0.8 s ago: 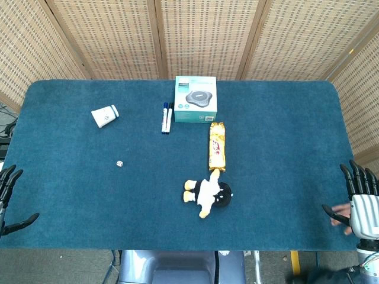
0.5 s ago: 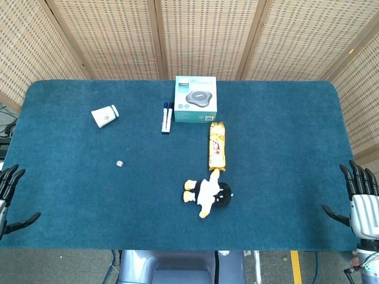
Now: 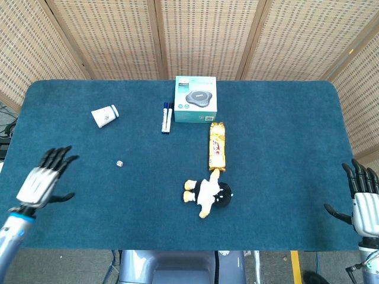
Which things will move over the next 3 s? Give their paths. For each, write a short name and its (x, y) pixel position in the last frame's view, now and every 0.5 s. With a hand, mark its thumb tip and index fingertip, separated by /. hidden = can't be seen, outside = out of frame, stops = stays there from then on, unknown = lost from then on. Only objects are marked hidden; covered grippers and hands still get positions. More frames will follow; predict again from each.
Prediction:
small white die: (120, 164) (120, 164) (120, 164) (119, 164) (121, 160) (129, 155) (144, 173)
left robot hand: (75, 194)/(79, 156) (101, 179)/(106, 157) (117, 169)/(123, 157) (119, 167)/(122, 158) (121, 163)/(123, 156) (123, 155)/(125, 141) (118, 155)/(122, 115)

